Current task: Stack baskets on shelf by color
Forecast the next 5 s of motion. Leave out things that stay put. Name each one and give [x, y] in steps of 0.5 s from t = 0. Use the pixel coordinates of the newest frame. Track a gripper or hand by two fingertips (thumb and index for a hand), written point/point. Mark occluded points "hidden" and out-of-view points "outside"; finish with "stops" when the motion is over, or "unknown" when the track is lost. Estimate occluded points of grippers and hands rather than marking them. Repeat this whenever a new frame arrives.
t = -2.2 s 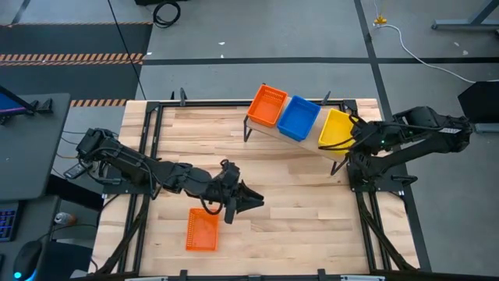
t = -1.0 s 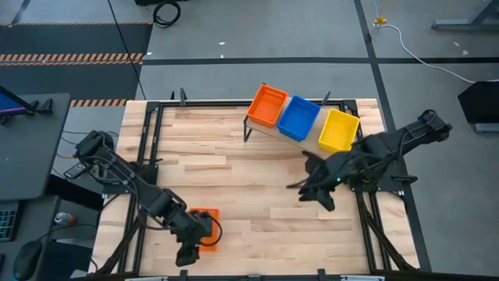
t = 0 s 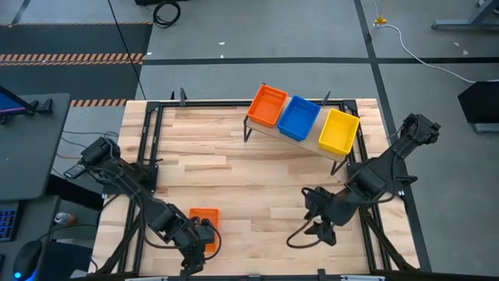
orange plastic basket: [203, 229] [203, 229] [203, 229] [205, 222] [214, 212] [227, 198] [246, 157] [263, 118] [263, 94] [269, 94] [270, 98]
robot's left gripper: [203, 248]/[205, 265] [202, 240]/[201, 257] [203, 238]/[203, 255] [208, 236]/[209, 245] [214, 235]/[214, 235] [226, 220]/[226, 220] [245, 178]/[245, 178] [260, 138]/[260, 138] [262, 111]/[262, 112] [267, 116]/[267, 117] [264, 115]/[264, 116]
robot's right gripper: [305, 233]/[305, 220] [303, 231]/[304, 217] [300, 226]/[301, 212] [297, 222]/[300, 209] [297, 222]/[300, 209] [297, 222]/[300, 209] [294, 215]/[298, 203] [292, 205]/[297, 194] [287, 196]/[293, 186] stops

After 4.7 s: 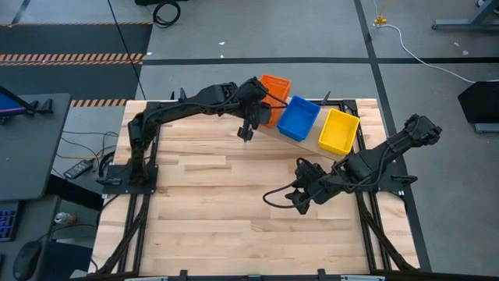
robot's left gripper: [266, 117]/[266, 118] [264, 114]/[263, 117] [265, 111]/[263, 118] [267, 114]/[265, 122] [283, 137]/[285, 145] [288, 152]/[289, 155] [281, 163]/[281, 163] [296, 186]/[296, 186] [311, 173]/[312, 173] [306, 172]/[306, 172] [276, 142]/[276, 142]
robot's right gripper: [286, 197]/[292, 187] [285, 195]/[291, 186] [285, 196]/[291, 186] [287, 193]/[293, 183] [308, 158]/[313, 149] [325, 158]/[325, 157] [338, 153]/[338, 153] [340, 164]/[339, 164] [350, 170]/[350, 170] [346, 170]/[346, 170] [351, 182]/[351, 182]

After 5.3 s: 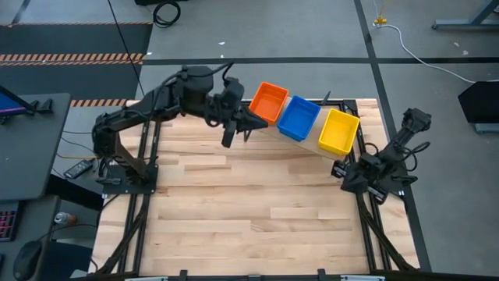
robot's left gripper: [268, 126]/[268, 126] [261, 120]/[261, 120] [254, 117]/[254, 117] [219, 129]/[219, 129] [205, 144]/[205, 144] [195, 150]/[195, 150] [198, 154]/[197, 155] [200, 156]/[201, 157] stops
robot's right gripper: [342, 187]/[342, 187] [330, 189]/[330, 189] [322, 179]/[322, 179] stops

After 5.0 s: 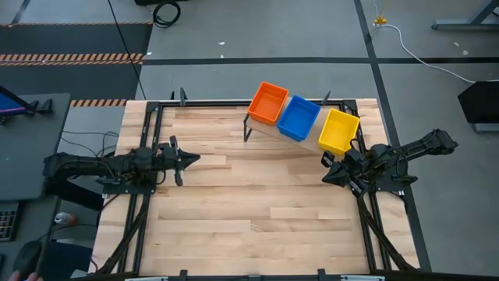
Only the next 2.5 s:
human hand: [8, 279]/[17, 272] [2, 276]/[16, 258] [2, 270]/[18, 252] stops

